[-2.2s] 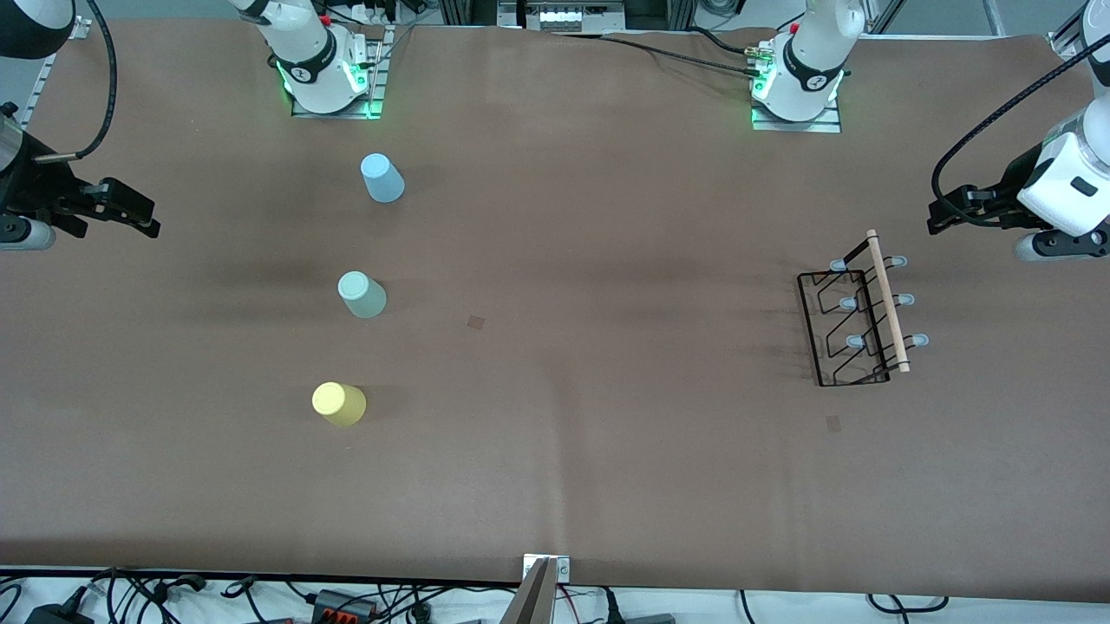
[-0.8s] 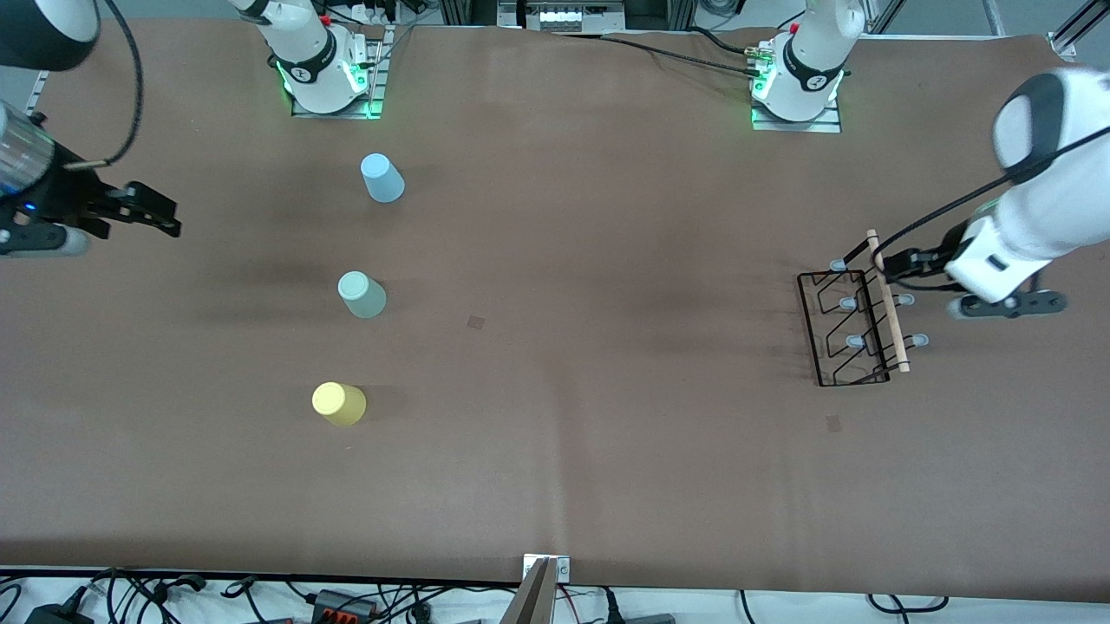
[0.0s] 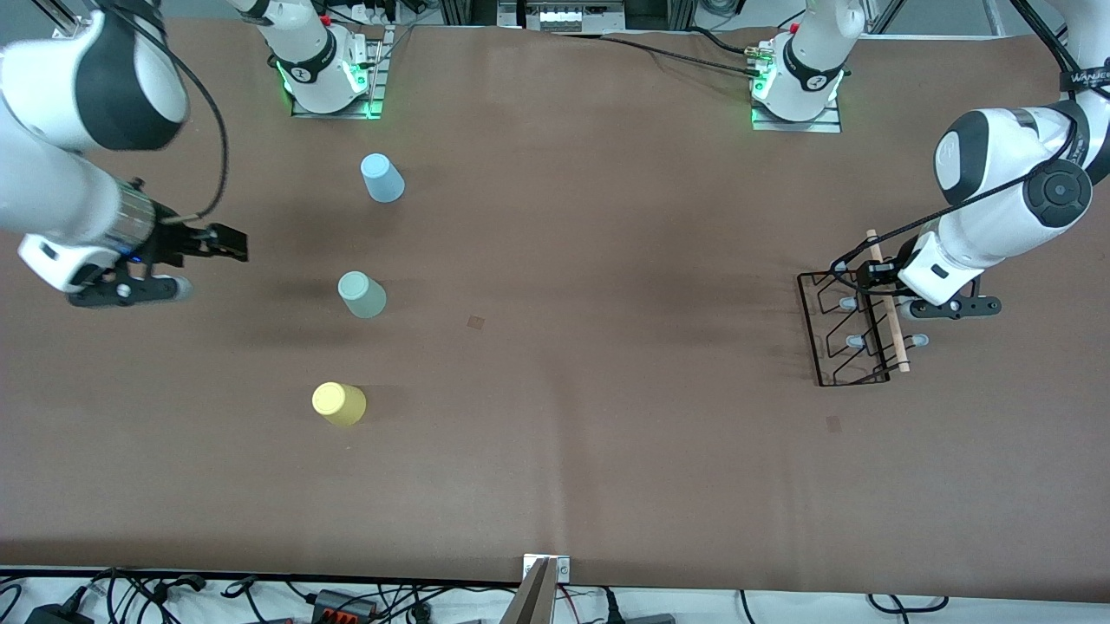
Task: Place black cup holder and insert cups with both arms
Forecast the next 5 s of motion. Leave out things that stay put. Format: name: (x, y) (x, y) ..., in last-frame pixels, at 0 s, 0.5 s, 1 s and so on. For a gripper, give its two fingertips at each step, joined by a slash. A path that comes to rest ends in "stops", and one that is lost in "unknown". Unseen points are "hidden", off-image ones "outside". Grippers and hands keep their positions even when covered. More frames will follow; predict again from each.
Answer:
black wire cup holder with wooden handle: (858, 317) (836, 311) (814, 304) (784, 296) (656, 272) (566, 264) (537, 261) stops
robot's left gripper: (862, 286)/(896, 284) (868, 292)/(885, 292) (866, 292)/(874, 291) (796, 269)/(805, 270) (644, 239)/(653, 240) (555, 234)/(563, 235) (530, 228)/(538, 229) (538, 244)/(568, 245) (673, 263)/(730, 260) (811, 280)/(872, 276) (929, 257)/(995, 247)
robot's right gripper: (184, 262)/(243, 257) (278, 294)/(331, 290) (284, 298)/(335, 295) (312, 293)/(360, 293) (326, 283)/(372, 285) (329, 284)/(374, 288) (335, 285)/(373, 288) (339, 288)/(369, 290) (352, 265)/(387, 264) (435, 206)/(470, 203) (485, 172)/(520, 171)

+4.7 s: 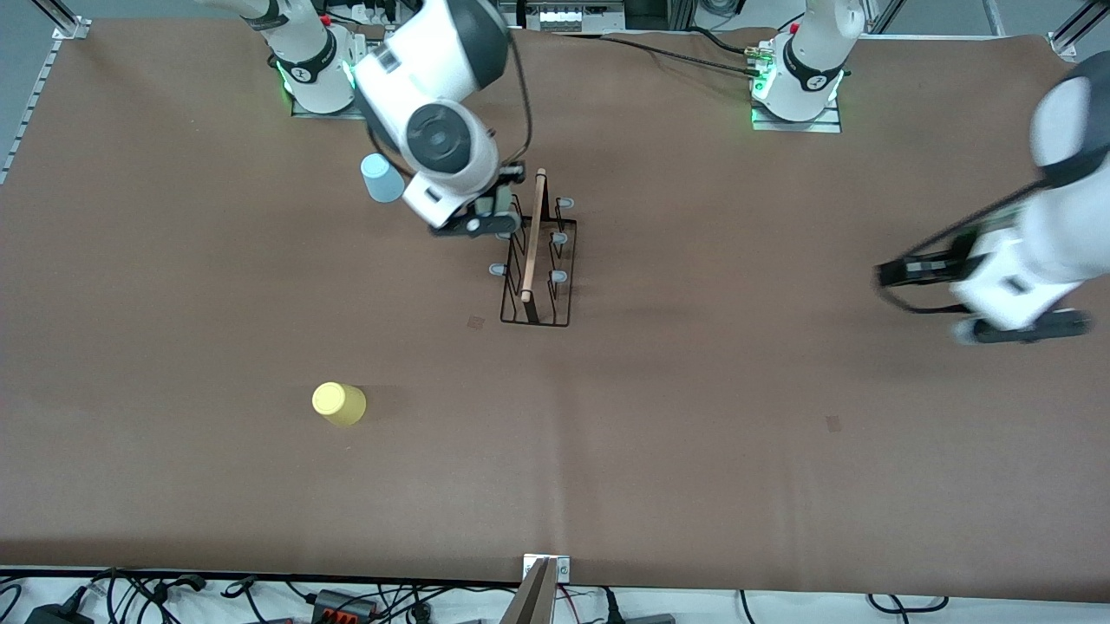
robot's left gripper: (882, 280)/(946, 274) (919, 247)/(983, 239) (899, 237)/(962, 226) (900, 238)/(963, 227) (903, 235)/(967, 225) stops
robot's right gripper: (466, 182)/(502, 180) (486, 175)/(521, 174) (486, 179)/(520, 179) (492, 188)/(526, 189) (487, 193)/(526, 197) (441, 231)/(489, 250) (316, 339)/(364, 359) (295, 391)/(344, 396) (304, 396)/(353, 398) stops

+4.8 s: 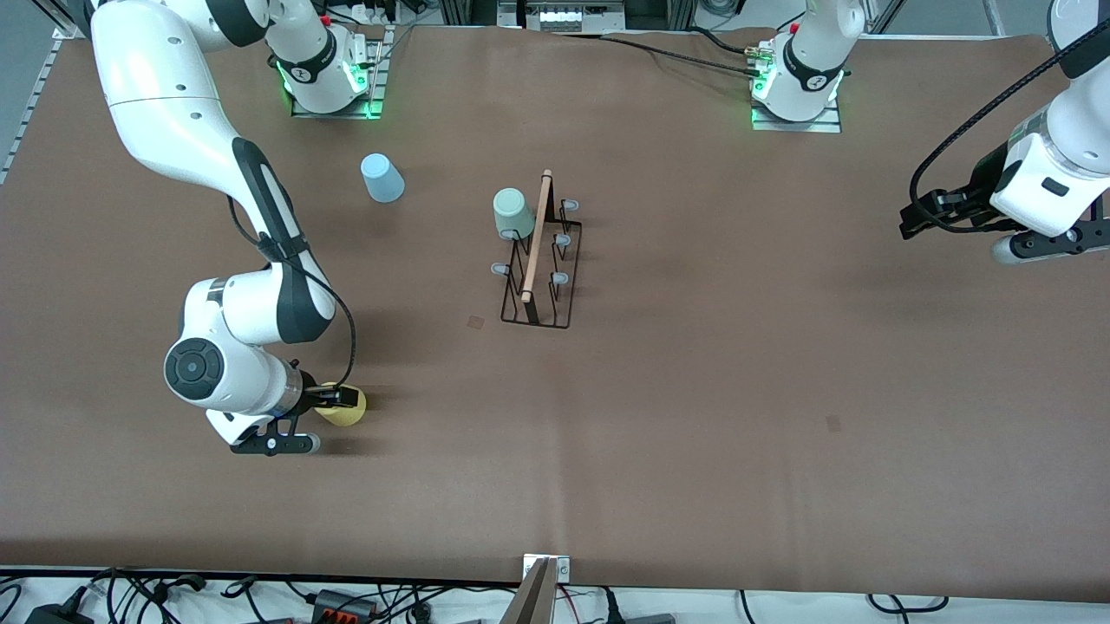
yellow cup: (340, 404) (339, 393) (340, 380) (390, 294) (463, 273) (494, 271) (501, 275) stops
robot's right gripper: (301, 402)/(349, 402) (312, 405)/(345, 404) (312, 381)/(347, 379) (359, 298)/(396, 293) (440, 268)/(478, 265) (469, 269)/(505, 268) (474, 269)/(509, 267) (477, 266)/(512, 265) (478, 278)/(512, 277) (469, 285)/(517, 284) (420, 297)/(479, 297)

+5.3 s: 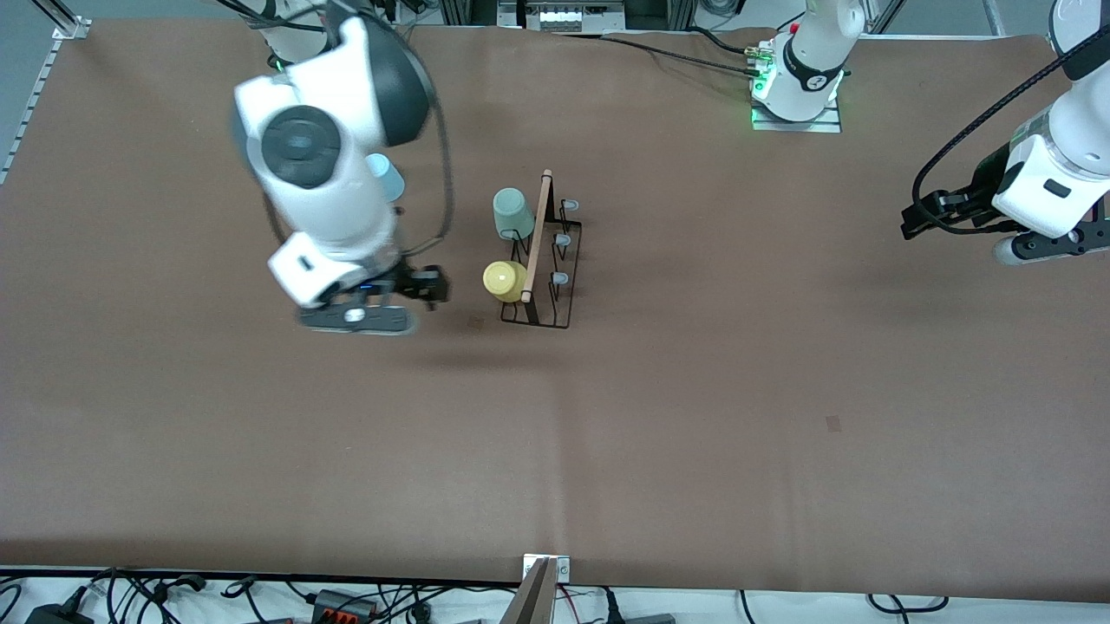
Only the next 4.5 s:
robot's right gripper: (365, 301)/(427, 306) (270, 315)/(334, 324) (164, 312)/(228, 324) (82, 306)/(148, 316) (54, 289)/(123, 295) (71, 265)/(137, 268) (76, 243)/(142, 245) (77, 236)/(143, 238) (82, 232)/(147, 234) (84, 230)/(149, 232)

